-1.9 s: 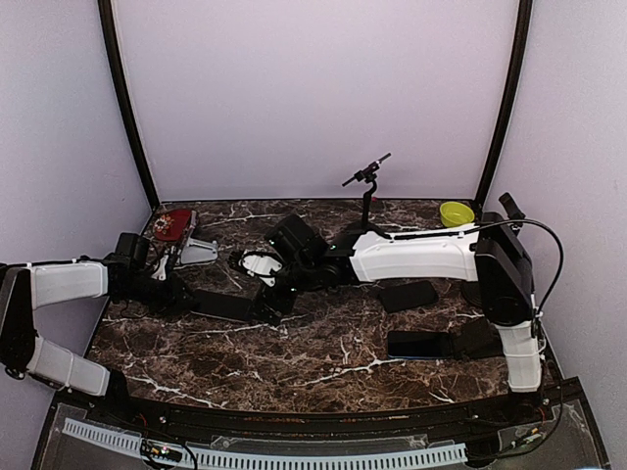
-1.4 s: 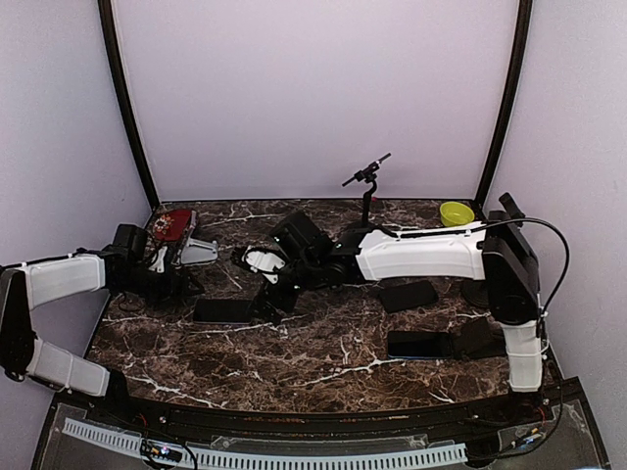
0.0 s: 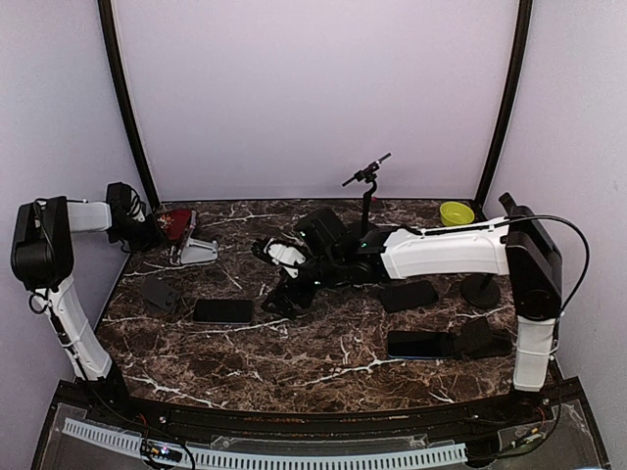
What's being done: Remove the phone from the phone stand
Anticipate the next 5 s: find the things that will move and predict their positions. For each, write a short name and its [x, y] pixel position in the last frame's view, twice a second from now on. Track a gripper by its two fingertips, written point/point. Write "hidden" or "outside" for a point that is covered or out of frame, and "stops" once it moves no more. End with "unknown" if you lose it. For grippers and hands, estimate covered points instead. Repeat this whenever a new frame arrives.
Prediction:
white folding phone stand: [197, 252] [197, 252] [199, 251] [211, 252] [233, 261] [257, 274] stops
pink phone with white ring: [185, 236] [185, 236] [187, 236] [200, 236] [225, 241] [251, 248] [252, 249] [252, 249] [252, 249] [248, 250] [245, 246]
robot's left gripper: [160, 243]/[167, 238] [166, 245]/[169, 243] [171, 249]/[174, 247] [187, 249]/[189, 248] [221, 253]/[223, 252] [243, 258]/[248, 256] [207, 210]/[227, 205] [228, 212]/[255, 221] [240, 235]/[262, 244] [248, 247]/[257, 252] [244, 234]/[247, 237]
robot's right gripper: [264, 308]/[283, 275] [267, 310]/[285, 278] [267, 310]/[286, 278] [269, 313]/[288, 281] [273, 305]/[292, 274] [281, 301]/[302, 272] [288, 287]/[311, 259] [303, 262]/[328, 237] stops

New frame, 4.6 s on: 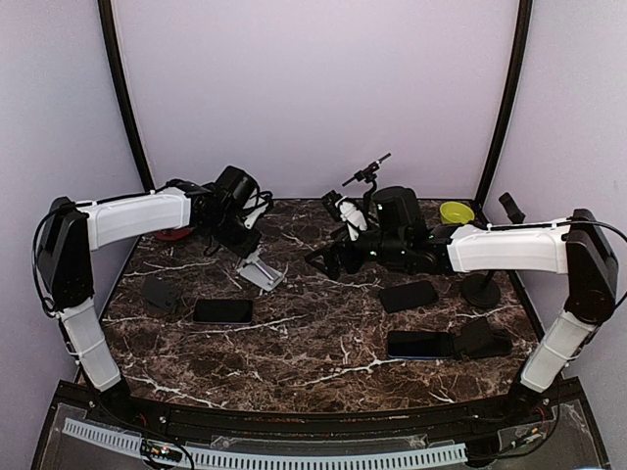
pink phone with white ring: [248, 250] [245, 243] [248, 207] [274, 236] [285, 247] [291, 251] [325, 241] [352, 229] [360, 231] [368, 227] [371, 226]
robot's left gripper: [249, 245]/[255, 250] [244, 230]/[248, 232] [242, 195]/[245, 198] [260, 219]/[261, 222] [272, 226]/[271, 230] [278, 222]/[276, 234] [247, 188]/[259, 222] [271, 233]/[274, 264] [269, 255]/[264, 284] [272, 250]/[263, 278] [273, 263]/[269, 271]
robot's right gripper: [307, 259]/[332, 237] [307, 258]/[332, 237] [310, 250]/[335, 227] [310, 270]/[318, 237] [309, 279]/[307, 263] [308, 271]/[308, 268] [342, 257]/[343, 256] [362, 247]/[363, 246] [369, 248]/[370, 247] [376, 246]/[378, 245] [379, 245]/[381, 244]

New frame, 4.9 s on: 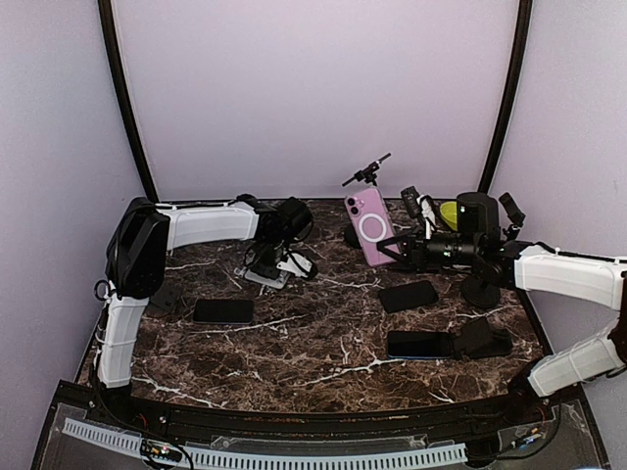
white folding phone stand: [265, 271] [269, 251] [246, 241] [210, 237] [173, 234] [165, 253] [163, 254] [163, 262] [168, 267] stops
pink phone with white ring: [371, 226] [371, 226] [371, 226] [370, 224] [369, 223] [369, 224] [368, 225] [367, 227] [365, 226] [362, 225] [356, 226]
robot's left gripper: [272, 262]/[268, 273] [276, 250]/[275, 257] [258, 205]/[261, 212] [196, 199]/[202, 202] [159, 217]/[166, 215] [150, 245]/[156, 242] [148, 248]/[153, 245] [148, 258]/[153, 254] [147, 261]/[160, 250] [143, 257]/[167, 238] [152, 192]/[187, 180]
robot's right gripper: [379, 245]/[381, 244] [379, 245]/[381, 244] [378, 244]/[379, 243] [378, 244]/[379, 243] [377, 243]/[378, 242] [377, 244]/[378, 243] [376, 245]/[377, 243] [375, 246]/[376, 245] [373, 245]/[374, 244] [371, 247]/[373, 246] [360, 244]/[361, 243]

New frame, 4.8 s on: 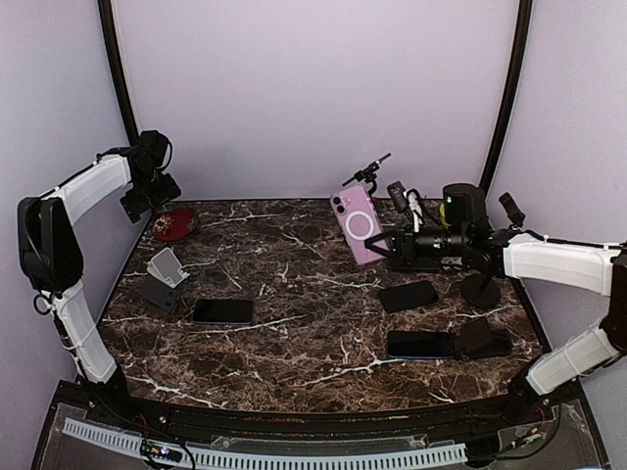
pink phone with white ring: [359, 224] [351, 229] [337, 237] [324, 240] [323, 237] [324, 237] [310, 232] [268, 223] [238, 242] [235, 258] [234, 264]
robot's left gripper: [140, 217]/[170, 199] [170, 187]/[205, 180] [222, 189]/[247, 183] [262, 221]/[279, 208] [292, 238]/[303, 227] [300, 236]/[302, 234] [290, 232]/[292, 230] [242, 217]/[243, 215] [216, 239]/[218, 237] [218, 257]/[220, 255] [211, 264]/[216, 260]
robot's right gripper: [366, 244]/[368, 243] [361, 247]/[363, 245] [354, 249]/[357, 245] [342, 254]/[344, 251] [338, 252]/[340, 249] [341, 250]/[343, 247] [335, 260]/[358, 229] [337, 260]/[368, 225] [341, 264]/[374, 227] [340, 269]/[372, 232] [340, 272]/[371, 234]

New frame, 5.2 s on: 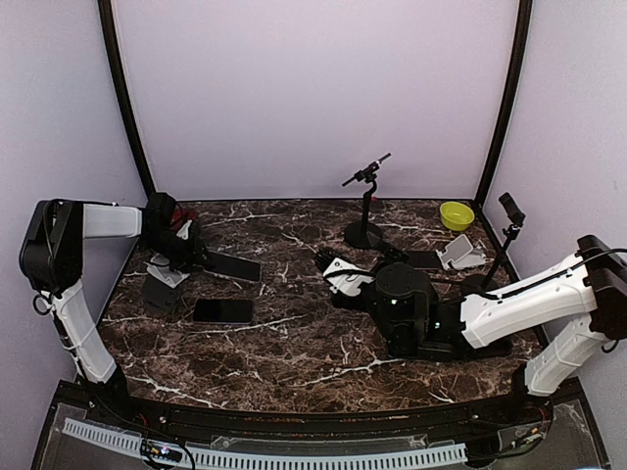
robot's left gripper: [207, 268]/[214, 264] [193, 276]/[207, 270] [181, 260]/[195, 256] [189, 275]/[194, 274] [187, 283]/[190, 283] [185, 282]/[188, 282] [189, 268]/[192, 268] [187, 249]/[204, 251] [169, 207]/[204, 208] [171, 192]/[205, 196] [179, 185]/[211, 191]
robot's right gripper: [339, 272]/[370, 234] [338, 271]/[370, 233] [339, 272]/[370, 234] [338, 272]/[370, 235] [339, 272]/[371, 235] [346, 272]/[379, 236] [347, 267]/[382, 232] [359, 250]/[399, 219] [395, 205]/[438, 192] [381, 189]/[421, 179] [387, 196]/[417, 190]

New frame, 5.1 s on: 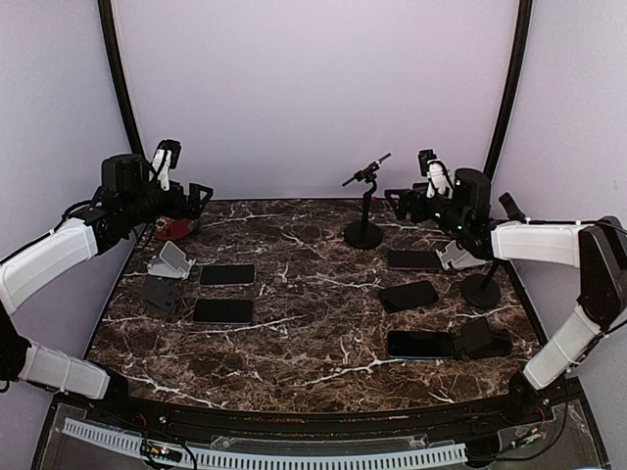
black pole stand with round base: [364, 213] [364, 213] [364, 213] [364, 213] [364, 213] [358, 220] [346, 230] [327, 249] [320, 286] [321, 307] [320, 314]
dark purple phone: [366, 169] [366, 169] [366, 169] [366, 169] [366, 169] [360, 174] [347, 180] [325, 191] [310, 230] [308, 257] [308, 266]
robot's left gripper: [181, 186]/[212, 192] [183, 185]/[214, 192] [185, 185]/[215, 192] [186, 185]/[216, 192] [187, 187]/[217, 195] [189, 188]/[218, 195] [190, 185]/[218, 194] [195, 185]/[220, 195] [216, 193]/[231, 211] [252, 240]/[254, 276] [274, 260]/[273, 292]
robot's right gripper: [386, 194]/[413, 187] [370, 186]/[391, 179] [367, 193]/[383, 185] [367, 188]/[377, 182] [370, 186]/[373, 184] [367, 188]/[368, 188] [355, 195]/[356, 195] [336, 205]/[336, 204] [323, 251]/[323, 249] [323, 274]/[323, 272] [322, 282]/[322, 281]

